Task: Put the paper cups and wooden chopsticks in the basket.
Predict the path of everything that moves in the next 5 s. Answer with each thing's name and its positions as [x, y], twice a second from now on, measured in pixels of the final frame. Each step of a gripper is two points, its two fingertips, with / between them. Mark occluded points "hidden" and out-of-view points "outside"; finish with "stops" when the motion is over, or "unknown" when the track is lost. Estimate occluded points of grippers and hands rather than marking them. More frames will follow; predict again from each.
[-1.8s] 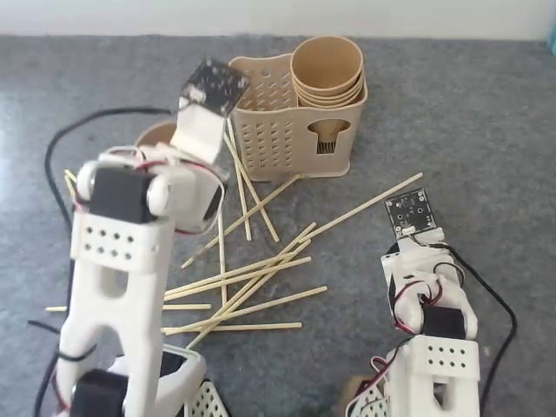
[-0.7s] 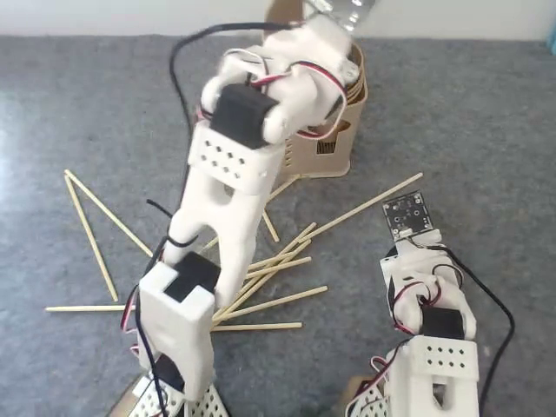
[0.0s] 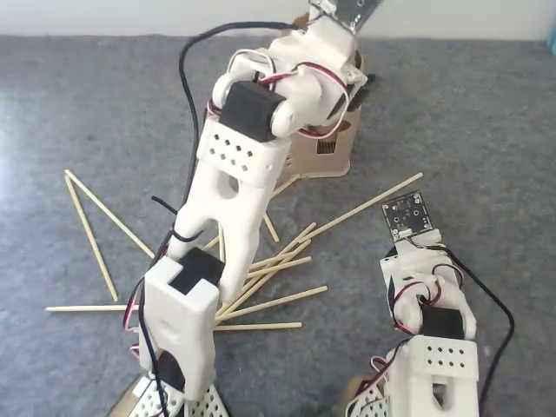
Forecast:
brown paper cup: [325, 59] [326, 64] [326, 68] stops
wooden chopstick: [221, 240] [221, 240] [221, 240] [221, 240] [221, 240] [221, 240] [210, 246] [191, 186] [163, 54] [226, 17] [245, 22]
wooden chopstick: [129, 308] [129, 308] [129, 308] [129, 308] [129, 308] [129, 308] [68, 308] stops
wooden chopstick: [220, 276] [220, 276] [220, 276] [220, 276] [220, 276] [220, 276] [205, 281] [207, 283] [207, 300] stops
wooden chopstick: [232, 281] [232, 281] [232, 281] [232, 281] [232, 281] [232, 281] [228, 282] [233, 303] [233, 309] stops
left gripper: [341, 63]/[374, 79] [266, 95]/[310, 104] [191, 128]/[247, 130] [160, 169]/[218, 167] [193, 203]/[242, 205] [207, 215]/[229, 217] [212, 219]/[218, 220] [189, 179]/[195, 179] [157, 48]/[169, 47] [219, 0]/[231, 0] [242, 0]/[257, 0]

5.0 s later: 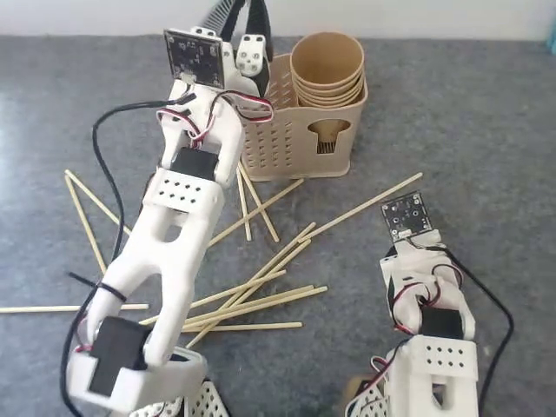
wooden chopstick: [245, 22] [268, 69] [281, 97] stops
left gripper: [242, 0]/[257, 0] [124, 68]/[176, 57] [54, 109]/[127, 91] outside outside outside outside outside outside outside outside
right gripper: [395, 258]/[401, 255] [390, 261]/[396, 258] [363, 266]/[369, 262] [299, 262]/[308, 251] [238, 239]/[242, 214] [229, 235]/[230, 209] [229, 239]/[227, 215] [235, 245]/[231, 225] [238, 240]/[234, 223] [240, 239]/[237, 227] [230, 228]/[230, 222]

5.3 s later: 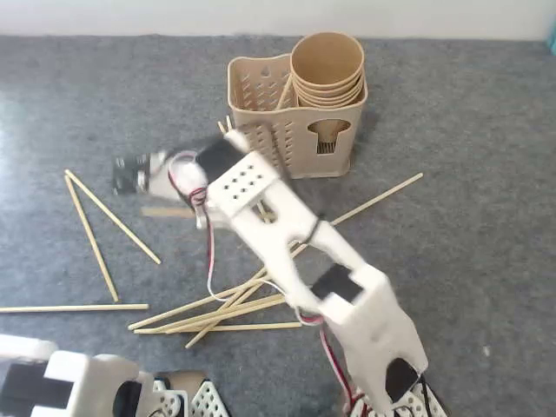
wooden chopstick: [222, 215] [224, 117] [246, 57] [264, 28] [269, 56] [278, 98] stops
wooden chopstick: [68, 308] [68, 308] [68, 308] [68, 308] [68, 308] [67, 308] [66, 307] [63, 305] [69, 321] stops
wooden chopstick: [207, 300] [207, 300] [207, 300] [207, 300] [207, 300] [207, 300] [207, 300] [201, 305] [200, 310] stops
left gripper: outside outside outside outside [2, 309]/[26, 279] [34, 310]/[62, 282] [42, 313]/[59, 294] [39, 298]/[47, 288] [36, 303]/[55, 281] [48, 314]/[81, 285] [43, 305]/[61, 288]
right gripper: [215, 217]/[215, 211] [222, 125]/[227, 118] [243, 53]/[250, 48] [261, 12]/[268, 10] [261, 3]/[278, 2] [274, 14]/[298, 12] [285, 24]/[308, 22] [292, 47]/[313, 43] [306, 89]/[327, 83] [320, 124]/[341, 118] [323, 125]/[344, 119]

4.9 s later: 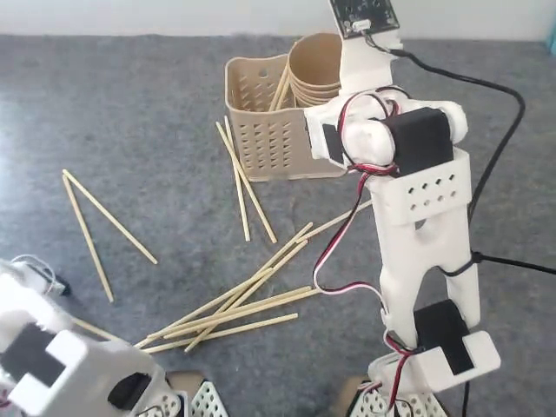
wooden chopstick: [71, 319] hidden [42, 222] [110, 155] [178, 89] [247, 22] [276, 94] stops
wooden chopstick: [359, 208] [359, 208] [359, 208] [359, 208] [359, 208] [359, 208] [359, 208] [359, 208] [359, 208] [363, 208] [381, 202]
left gripper: [45, 311]/[67, 290] [35, 283]/[39, 278] [23, 208]/[28, 203] [94, 139]/[103, 136] [166, 70]/[177, 68] [238, 0]/[252, 0] [208, 0]/[263, 0] [36, 64]/[114, 49] [12, 189]/[59, 159] [31, 214]/[68, 186] [40, 235]/[75, 208]
right gripper: [323, 125]/[344, 119] [323, 125]/[344, 119] [335, 177]/[356, 171] [345, 192]/[367, 188] [355, 207]/[377, 205] [365, 222]/[387, 222] [370, 205]/[389, 215] [368, 193]/[386, 206] [363, 193]/[380, 207] [374, 197]/[379, 202] [389, 189]/[394, 193]

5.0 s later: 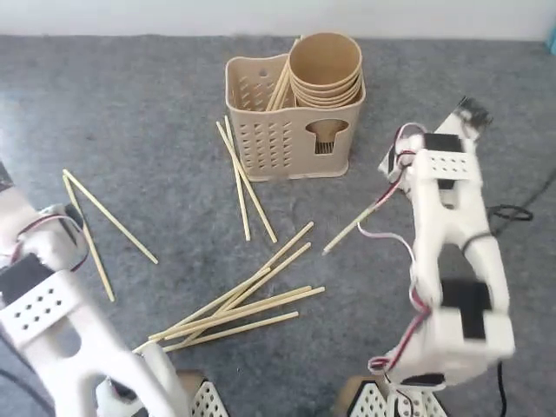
wooden chopstick: [381, 202] [430, 86] [375, 19] hidden hidden [276, 96] stops
left gripper: [40, 235]/[75, 208] [42, 254]/[69, 230] [66, 278]/[94, 255] [68, 277]/[94, 254] [66, 274]/[92, 249] [70, 263]/[97, 240] [78, 246]/[107, 228] [76, 229]/[96, 216] [71, 214]/[77, 210] [56, 157]/[63, 152] [99, 45]/[111, 43]
right gripper: [389, 189]/[394, 193] [434, 71]/[441, 69] [357, 0]/[370, 0] [262, 0]/[278, 0] [251, 0]/[272, 0] [285, 58]/[302, 56] [318, 133]/[327, 130] [340, 159]/[347, 155] [352, 190]/[358, 186] [344, 242]/[350, 238] [330, 268]/[336, 263]

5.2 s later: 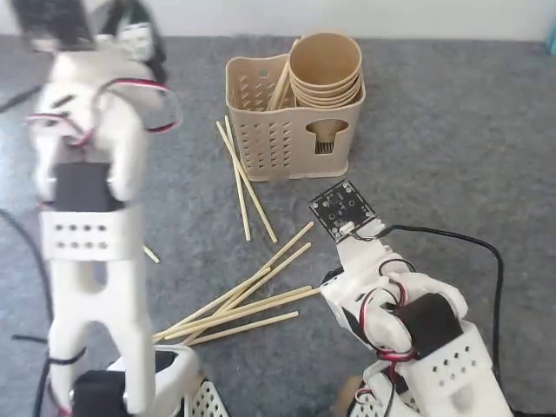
beige plastic basket: [294, 118] [294, 118] [294, 118] [294, 118] [294, 118] [292, 109] stops
wooden chopstick: hidden [225, 23] [259, 61] [273, 94] [273, 94] [272, 85] stops
wooden chopstick: [110, 216] [110, 216] [110, 216] [110, 216] [110, 216] [110, 216] [110, 216] [108, 216] [103, 218] [99, 221] [96, 222]
wooden chopstick: [237, 178] [237, 178] [237, 178] [237, 178] [237, 178] [237, 178] [237, 178] [231, 184] [228, 191] [227, 198] [227, 202]
left gripper: [116, 0]/[130, 0] [218, 4]/[232, 5] [207, 17]/[240, 17] [119, 69]/[172, 59] [38, 177]/[79, 146] [73, 193]/[98, 169] [73, 199]/[90, 182] [79, 198]/[86, 192] [76, 195]/[82, 191] [71, 190]/[77, 187] [68, 188]/[74, 184]
right gripper: [325, 278]/[331, 273] [325, 278]/[331, 273] [325, 278]/[331, 273] [307, 265]/[317, 257] [264, 229]/[281, 219] [233, 207]/[252, 196] [231, 203]/[249, 194] [231, 203]/[239, 199] [228, 202]/[234, 199] [225, 199]/[231, 197] [222, 198]/[228, 195]

